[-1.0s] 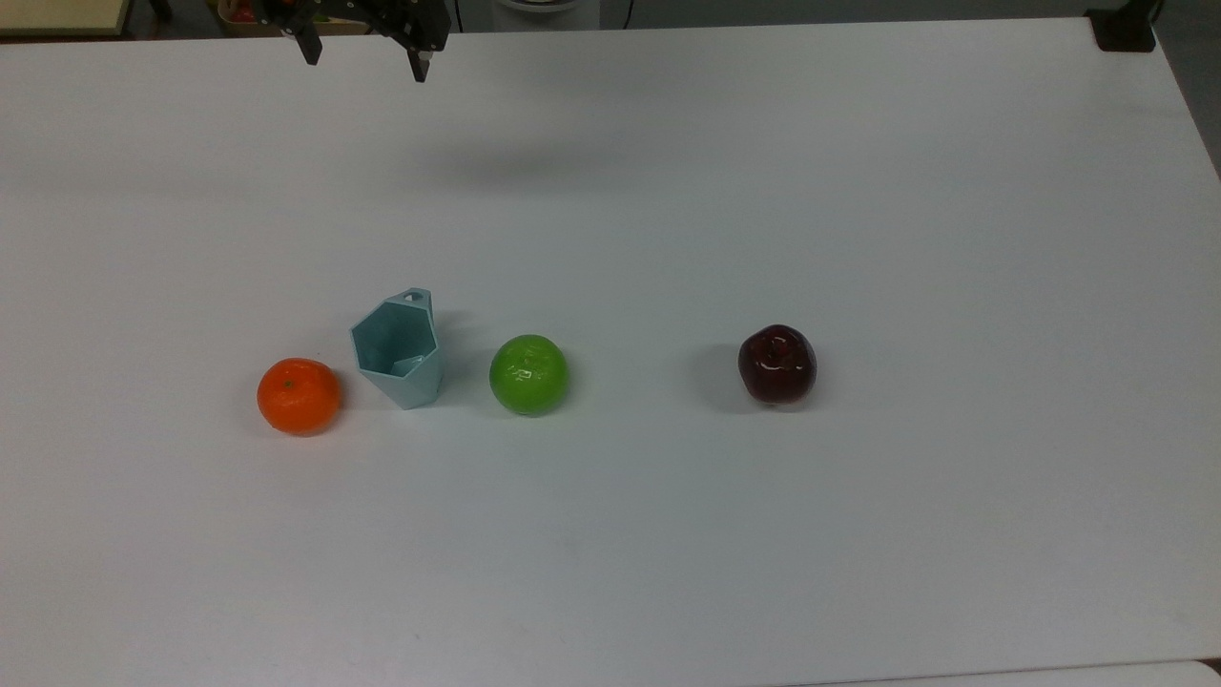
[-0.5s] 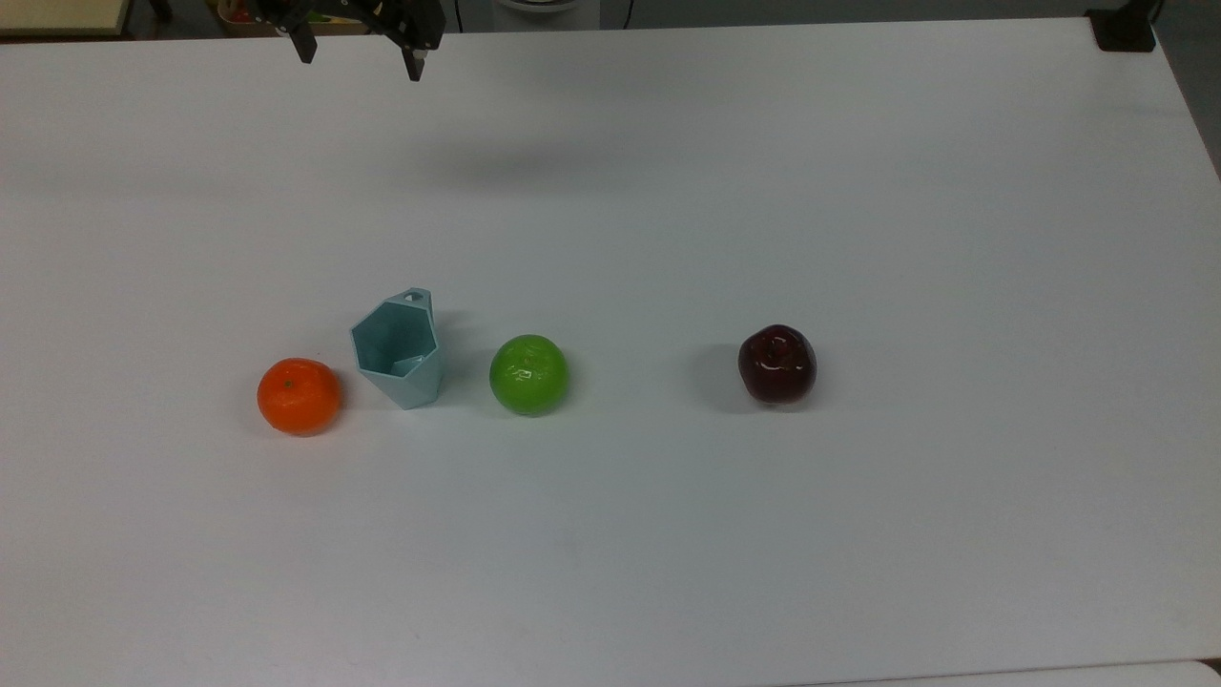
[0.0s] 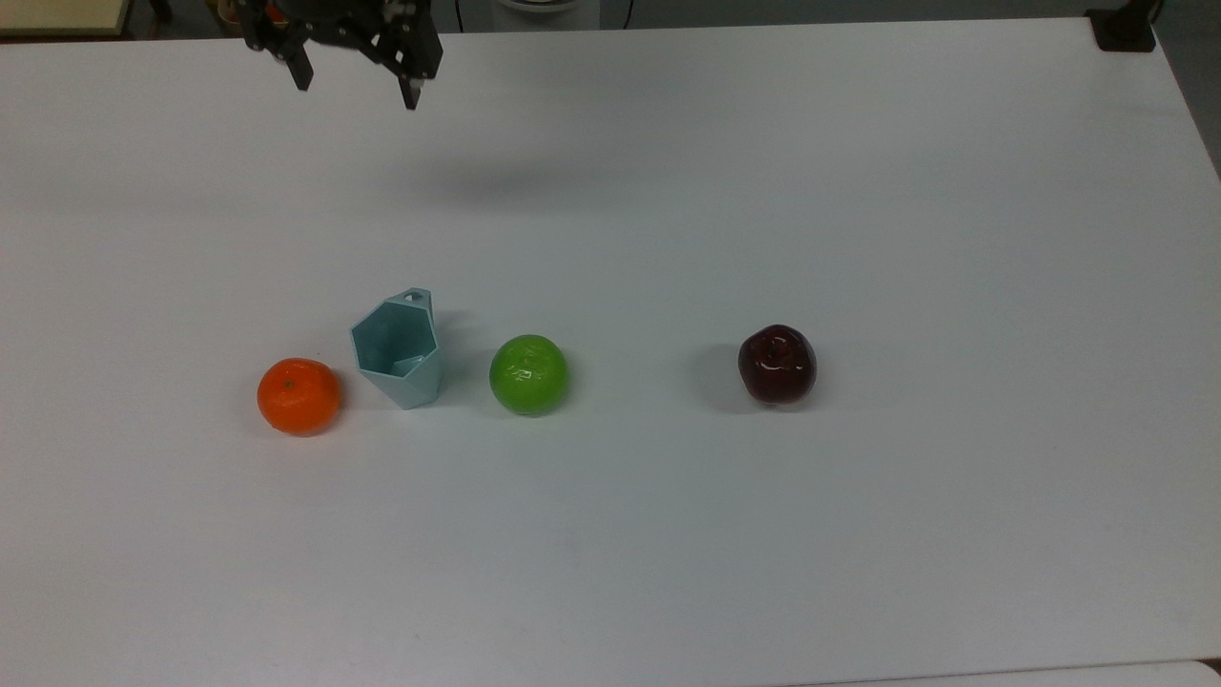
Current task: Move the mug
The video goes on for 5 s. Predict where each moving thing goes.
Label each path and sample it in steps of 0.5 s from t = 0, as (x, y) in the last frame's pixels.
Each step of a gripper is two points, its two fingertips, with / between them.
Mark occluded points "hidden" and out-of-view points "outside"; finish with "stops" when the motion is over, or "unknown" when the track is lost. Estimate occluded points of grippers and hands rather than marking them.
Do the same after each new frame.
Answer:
light blue hexagonal mug: (399, 349) (399, 349) (399, 349) (399, 349) (398, 350) (394, 352) (391, 347) (419, 281) (479, 220) (502, 209) (506, 212)
gripper: (311, 84)/(407, 100) (307, 201)/(397, 219) (346, 265)/(430, 286) (366, 281)/(449, 303) (384, 295)/(448, 311) (406, 304)/(430, 310) (406, 304)/(429, 310) (406, 234)/(431, 239) (486, 170)/(509, 172) (498, 166)/(520, 167) (474, 163)/(544, 166)

